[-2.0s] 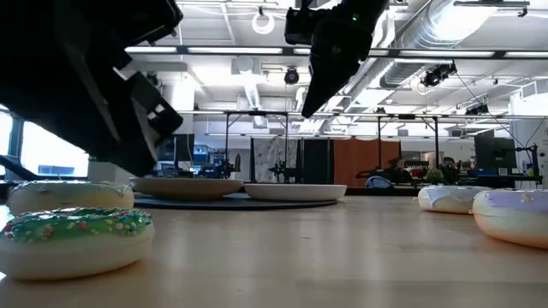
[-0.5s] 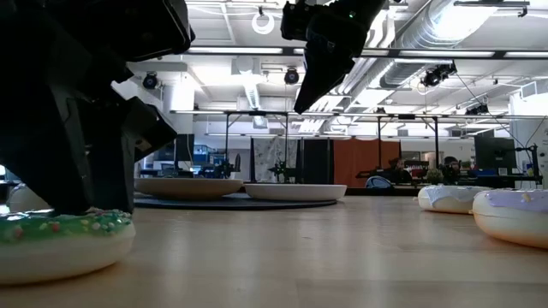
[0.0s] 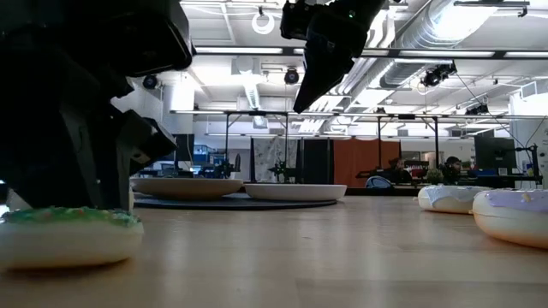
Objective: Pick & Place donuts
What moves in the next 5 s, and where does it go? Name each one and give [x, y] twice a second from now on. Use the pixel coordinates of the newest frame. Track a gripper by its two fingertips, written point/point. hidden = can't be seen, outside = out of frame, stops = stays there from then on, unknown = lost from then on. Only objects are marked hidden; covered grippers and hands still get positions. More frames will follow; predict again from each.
green sprinkled donut: [65, 239] [112, 218] [159, 197] [196, 181] hidden hidden hidden hidden hidden hidden hidden
white frosted donut: [456, 199] [456, 199] [456, 199] [456, 199] [456, 199] [456, 199] [456, 199] [456, 199] [445, 198] [426, 196] [348, 142]
robot's left gripper: [115, 243]/[96, 242] [165, 155]/[165, 155] [191, 142]/[191, 142] [200, 183]/[200, 184] [203, 186]/[207, 188] [210, 159]/[214, 161] [157, 127]/[158, 130] [139, 137]/[140, 137] [159, 137]/[160, 135] [162, 135]/[164, 133] [163, 135]/[164, 133]
robot's right gripper: [298, 110]/[297, 111] [297, 110]/[297, 111] [277, 103]/[279, 104] [285, 121]/[285, 120] [285, 121]/[285, 121] [285, 121]/[285, 121] [294, 126]/[294, 125] [382, 111]/[378, 114] [474, 185]/[472, 185] [464, 213]/[462, 213] [361, 137]/[361, 138]

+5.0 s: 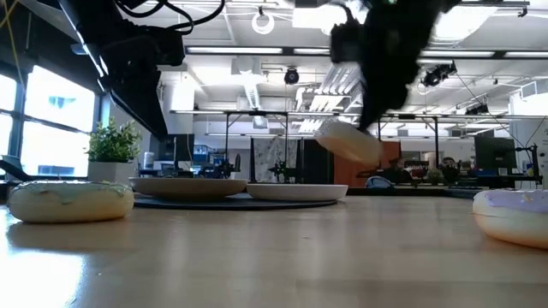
white frosted donut: [348, 142] [318, 127] [318, 157] [323, 164] [322, 175] [319, 185] stops
purple frosted donut: [531, 218] [531, 218] [531, 218] [531, 218] [531, 218] [531, 218] [531, 218] [531, 218] [530, 217] [489, 202] [335, 159]
robot's left gripper: [163, 135]/[164, 133] [165, 134]/[167, 132] [176, 128]/[177, 126] [188, 119]/[189, 116] [192, 113]/[193, 110] [192, 113]/[193, 110] [198, 109]/[199, 105] [199, 108]/[201, 104] [204, 104]/[205, 99] [161, 115]/[158, 104] [139, 161]/[135, 155]
robot's right gripper: [361, 137]/[361, 138] [320, 124]/[320, 124] [320, 154]/[320, 154] [328, 163]/[328, 163] [326, 164]/[329, 165] [315, 149]/[318, 153] [366, 72]/[348, 87] [544, 103]/[485, 122] outside/[503, 209] [513, 216]/[509, 216] [325, 143]/[325, 143]

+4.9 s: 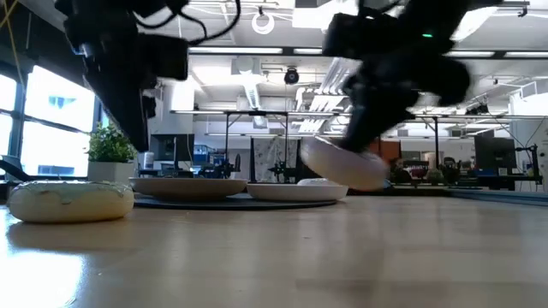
purple frosted donut: [344, 163] [299, 140] [290, 166] [289, 172] [290, 177] stops
robot's left gripper: [144, 146]/[141, 138] [121, 190]/[115, 185] [129, 189]/[123, 183] [130, 189]/[124, 183] [130, 189]/[124, 183] [130, 189]/[124, 183] [131, 188]/[125, 183] [131, 188]/[125, 183] [122, 188]/[115, 181] [109, 181]/[94, 175] [119, 184]/[105, 183]
robot's right gripper: [348, 161]/[347, 161] [303, 136]/[303, 135] [296, 168]/[296, 168] [291, 170]/[293, 170] [289, 171]/[294, 171] [289, 161]/[294, 161] [291, 164]/[295, 164] [283, 147]/[289, 147] [282, 115]/[285, 119] [297, 119]/[298, 124] [300, 109]/[298, 116]

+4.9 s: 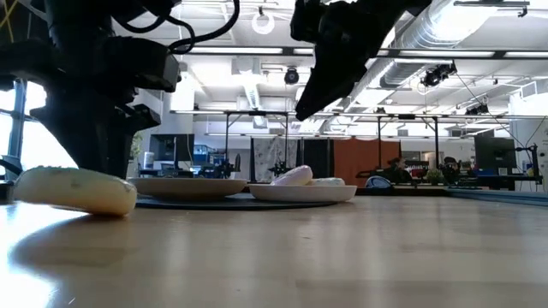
pale mint drizzled donut: [75, 191] [72, 202] [237, 120] [290, 142] [304, 168] [302, 174] stops
robot's left gripper: [119, 183]/[104, 183] [98, 212]/[89, 213] [233, 122]/[233, 122] [290, 135]/[290, 135] [298, 161]/[299, 161] [292, 158]/[297, 161] [286, 144]/[291, 147] [231, 67]/[235, 63] [150, 50]/[152, 44] [129, 63]/[128, 56] [138, 71]/[135, 64]
robot's right gripper: [300, 111]/[299, 117] [328, 126]/[328, 133] [402, 148]/[397, 151] [416, 82]/[411, 86] [414, 59]/[411, 65] [414, 59]/[410, 65] [413, 59]/[410, 65] [406, 61]/[399, 59] [408, 43]/[407, 47] [430, 19]/[419, 34] [451, 26]/[438, 42]

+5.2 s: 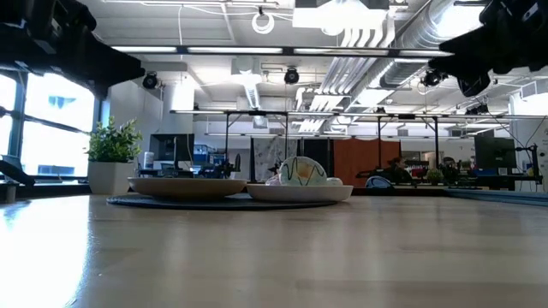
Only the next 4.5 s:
robot's left gripper: [144, 69]/[140, 62] [147, 83]/[143, 76] [146, 87]/[142, 79] stops
robot's right gripper: [441, 45]/[431, 60] [431, 69]/[421, 81] [436, 71]/[422, 82] [434, 77]/[421, 88] stops

